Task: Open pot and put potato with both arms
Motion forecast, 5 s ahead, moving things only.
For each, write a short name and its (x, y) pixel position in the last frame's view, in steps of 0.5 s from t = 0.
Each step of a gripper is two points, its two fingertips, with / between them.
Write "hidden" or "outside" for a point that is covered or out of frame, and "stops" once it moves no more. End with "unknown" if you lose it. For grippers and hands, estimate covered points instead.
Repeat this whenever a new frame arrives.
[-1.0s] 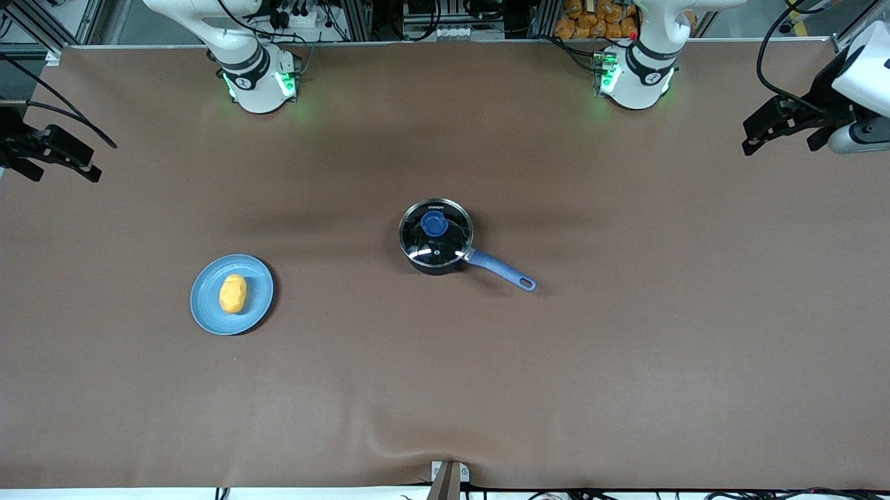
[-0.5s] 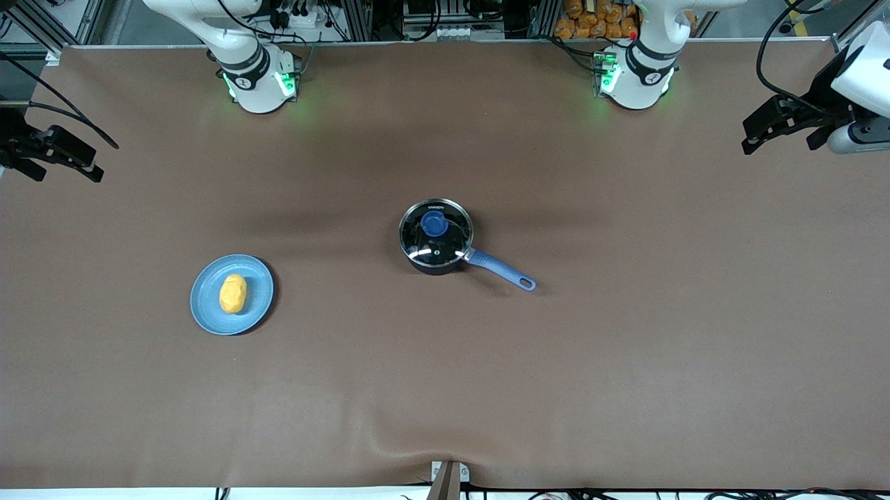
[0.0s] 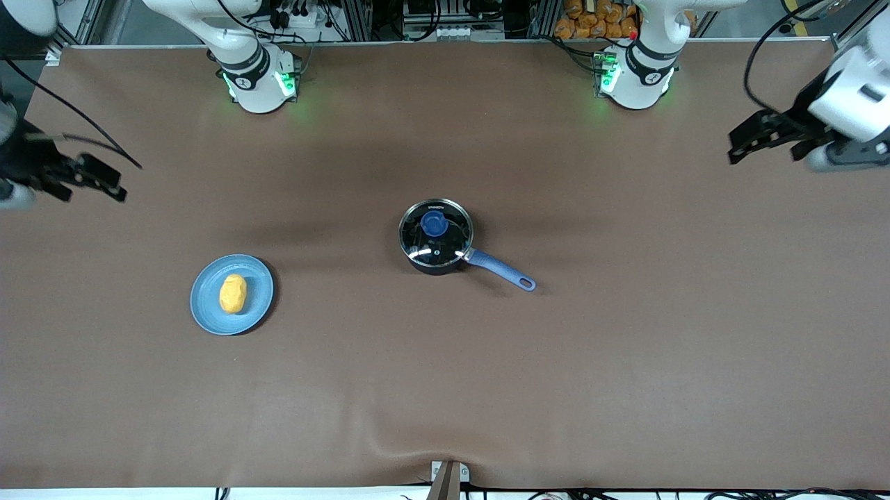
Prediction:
yellow potato: (234, 293) (234, 293) (234, 293) (234, 293) (234, 293) (234, 293) (233, 295) (231, 299) (237, 294) (314, 275) (388, 245)
glass lid with blue knob: (435, 232) (435, 232) (435, 232) (435, 232) (435, 232) (435, 232) (434, 233) (434, 235) (504, 238) (617, 262) (671, 281)
robot's left gripper: (733, 160)/(790, 156) (596, 213)/(647, 213) (470, 224)/(513, 215) (428, 228)/(464, 210) (419, 231)/(452, 212) (419, 232)/(452, 213) (422, 232)/(445, 219) (420, 235)/(442, 223) (484, 233)/(509, 221) (618, 262)/(647, 254) (665, 281)/(691, 276)
robot's right gripper: (72, 196)/(122, 197) (123, 257)/(167, 258) (169, 298)/(208, 298) (193, 303)/(230, 304) (201, 299)/(236, 300) (218, 295)/(251, 296) (224, 296)/(249, 297) (221, 303)/(243, 303) (223, 297)/(246, 296) (306, 276)/(330, 275) (382, 242)/(405, 241)

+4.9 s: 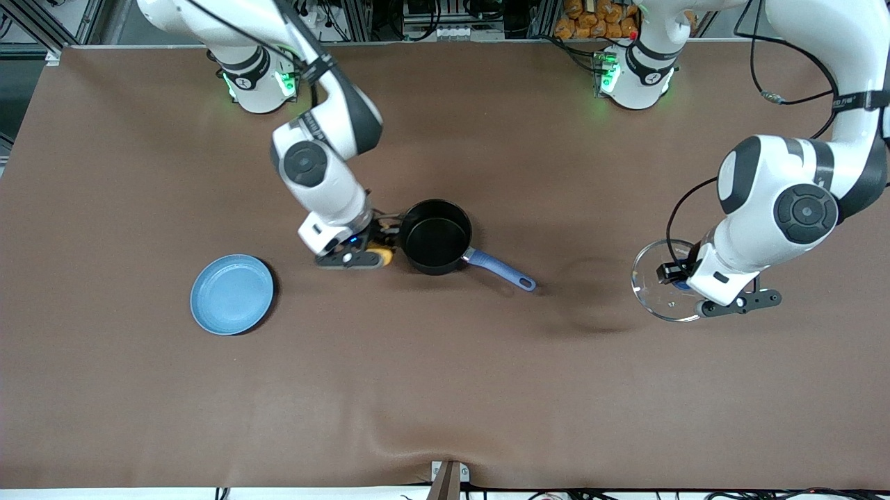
yellow potato: (380, 249) (415, 233) hidden hidden (435, 236) stops
glass lid with blue knob: (673, 281) (663, 281) (656, 282) stops
robot's left gripper: (666, 280)/(693, 275) (654, 278)/(678, 275) (650, 281)/(672, 277) (646, 282)/(678, 277) (655, 285)/(695, 280) (681, 260)/(728, 254) (709, 224)/(762, 218) (727, 193)/(783, 186) (745, 177)/(804, 169) (773, 156)/(835, 150) (753, 140)/(813, 135)
robot's right gripper: (368, 250)/(392, 249) (423, 222)/(446, 222) (429, 229)/(451, 230) (426, 236)/(448, 237) (407, 237)/(444, 241) (335, 235)/(377, 241) (209, 244)/(256, 252) (127, 229)/(177, 232) (92, 221)/(143, 222) (78, 223)/(127, 226) (76, 224)/(126, 227)

